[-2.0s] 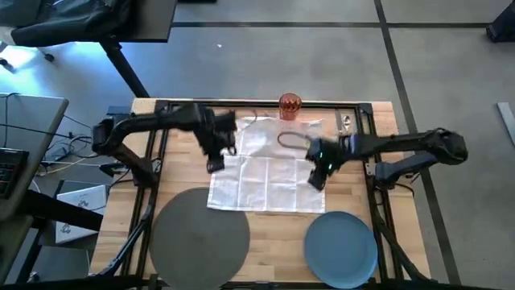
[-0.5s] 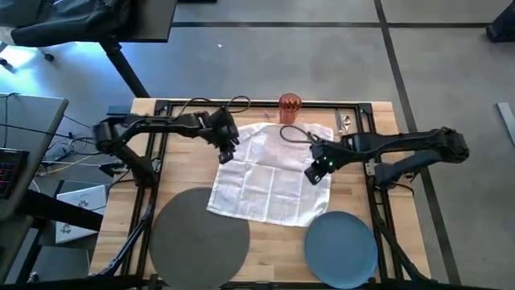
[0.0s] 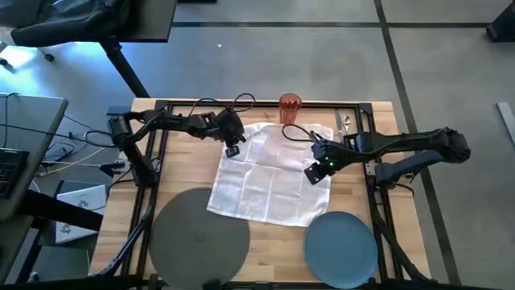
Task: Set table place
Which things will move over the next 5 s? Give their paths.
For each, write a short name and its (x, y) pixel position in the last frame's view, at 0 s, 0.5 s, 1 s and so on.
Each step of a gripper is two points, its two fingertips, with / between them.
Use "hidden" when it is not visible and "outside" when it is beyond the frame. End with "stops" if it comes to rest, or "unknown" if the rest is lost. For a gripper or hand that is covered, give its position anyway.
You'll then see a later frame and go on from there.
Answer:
left gripper: (245, 142)/(245, 131) (244, 141)/(244, 135) (239, 143)/(241, 140) (240, 143)/(241, 139) (244, 146)/(243, 140) (245, 149)/(244, 144) (244, 152)/(244, 149) (241, 152)/(242, 149) (237, 149)/(238, 146) (233, 147)/(234, 144) (230, 150)/(232, 147)
right gripper: (315, 164)/(311, 153) (315, 164)/(312, 153) (315, 161)/(312, 151) (316, 158)/(313, 148) (316, 145)/(312, 134) (316, 143)/(312, 134) (314, 139)/(313, 134) stops

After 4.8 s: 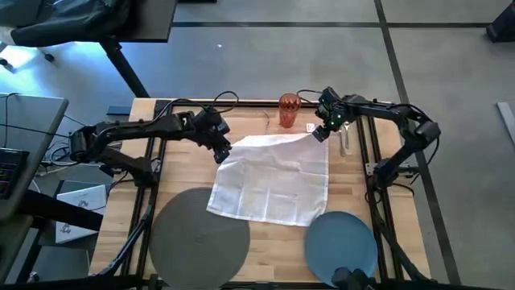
white cloth napkin: (273, 178) (273, 178) (273, 178) (272, 180) (271, 182) (270, 185) (268, 188) (268, 188) (267, 191) (268, 188) (263, 183)
left gripper: (230, 150)/(232, 147) (230, 150)/(232, 147) (230, 150)/(232, 147) (223, 155)/(225, 152) (216, 160)/(218, 157) (211, 173)/(212, 170) (209, 192)/(210, 189) (207, 200)/(209, 194) (214, 190)/(216, 179) (228, 165)/(233, 156) (230, 159)/(235, 153)
right gripper: (314, 135)/(313, 131) (317, 135)/(316, 132) (321, 134)/(320, 130) (325, 148)/(324, 144) (328, 162)/(328, 158) (326, 184)/(325, 181) (317, 211)/(316, 208) (314, 221)/(311, 215) (319, 189)/(315, 180) (313, 175)/(309, 167) (313, 173)/(310, 167)

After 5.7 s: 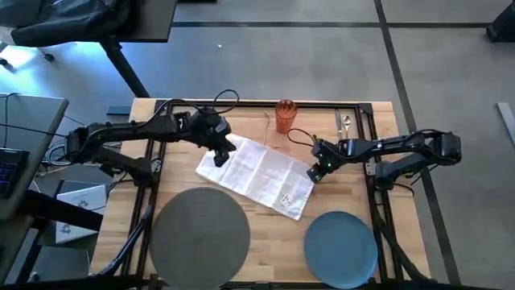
white cloth napkin: (257, 176) (253, 173) (251, 172) (250, 172) (250, 172) (249, 172) (249, 172) (249, 171) stops
left gripper: (234, 151)/(237, 147) (256, 152)/(258, 149) (274, 166)/(274, 158) (280, 172)/(281, 163) (281, 177)/(283, 168) (277, 177)/(278, 174) (274, 178)/(276, 175) (273, 180)/(275, 177) (273, 179)/(274, 176) (275, 170)/(276, 167) (268, 172)/(270, 169)
right gripper: (312, 171)/(311, 168) (290, 160)/(288, 157) (281, 153)/(279, 150) (279, 154)/(277, 150) (278, 154)/(277, 150) (283, 162)/(281, 153) (290, 187)/(287, 174) (290, 185)/(288, 177) (290, 184)/(288, 179) (290, 186)/(289, 183) (292, 194)/(290, 191)

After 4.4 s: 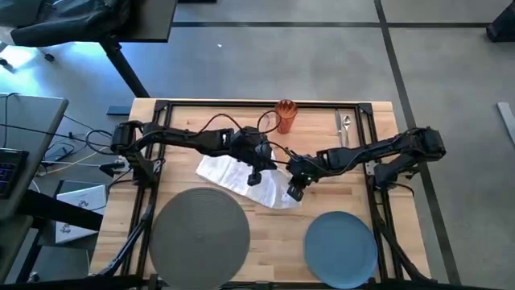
white cloth napkin: (248, 170) (245, 170) (245, 169) (248, 153) (249, 133) (241, 109) (234, 119) (233, 166) (236, 183) (237, 181) (239, 178)
left gripper: (276, 169)/(278, 167) (269, 172)/(270, 169) (266, 169)/(268, 166) (246, 125)/(247, 123) (220, 93)/(220, 91) (211, 73)/(211, 70) (211, 123)/(212, 120) (206, 190)/(208, 187) (205, 197)/(208, 192) (211, 183)/(214, 176) (216, 169)/(220, 160)
right gripper: (290, 184)/(288, 180) (292, 194)/(291, 191) (291, 194)/(289, 191) (284, 135)/(283, 132) (264, 102)/(263, 99) (258, 70)/(257, 67) (260, 124)/(260, 120) (252, 175)/(251, 172) (249, 175)/(247, 171) (248, 167)/(246, 161) (248, 158)/(245, 150)

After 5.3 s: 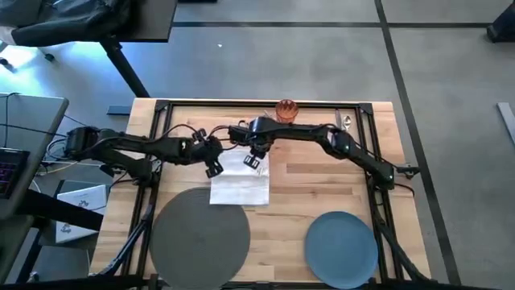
white cloth napkin: (240, 176) (240, 176) (240, 176) (240, 176) (241, 176) (241, 168) (241, 164) (243, 166) (234, 155) (235, 167) (230, 147)
left gripper: (220, 161)/(223, 150) (216, 174)/(218, 165) (213, 182)/(215, 175) (213, 183)/(215, 178) (215, 182)/(216, 178) (219, 175)/(221, 171) (230, 172)/(230, 164) (233, 174)/(233, 167) (218, 167)/(219, 163) (214, 179)/(215, 175) (211, 155)/(212, 151)
right gripper: (247, 153)/(244, 144) (255, 161)/(252, 152) (260, 168)/(259, 160) (263, 176)/(262, 171) (263, 173)/(263, 169) (260, 156)/(259, 153) (258, 148)/(258, 145) (260, 149)/(259, 146) (251, 147)/(250, 144) (250, 164)/(250, 161) (247, 147)/(246, 144)

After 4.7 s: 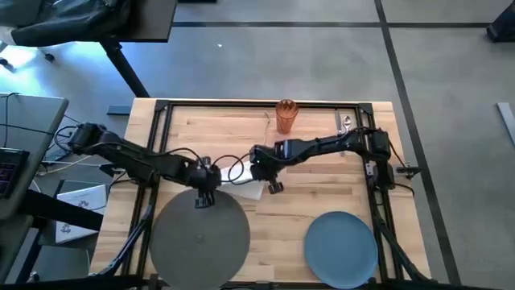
white cloth napkin: (240, 180) (231, 157) (233, 175) (232, 185) (231, 190) (225, 182) (211, 161) (197, 157) (192, 159) stops
round gray placemat: (200, 238) (200, 238) (200, 238) (200, 238) (200, 238) (200, 238) (200, 238) (200, 238) (200, 238) (205, 236) (234, 221)
left gripper: (216, 190)/(218, 187) (210, 163)/(211, 160) (209, 180)/(211, 177) (211, 191)/(215, 184) (223, 190)/(227, 181) (236, 172)/(239, 168) (228, 149)/(230, 146) (214, 143)/(218, 137) (197, 132)/(192, 121) (194, 132)/(189, 121) (192, 132)/(188, 121)
right gripper: (254, 176)/(253, 173) (250, 154)/(249, 151) (258, 168)/(257, 162) (265, 172)/(263, 162) (271, 170)/(269, 160) (278, 164)/(275, 153) (282, 156)/(279, 144) (268, 162)/(268, 151) (236, 197)/(237, 187) (235, 198)/(234, 192) (255, 192)/(255, 188)

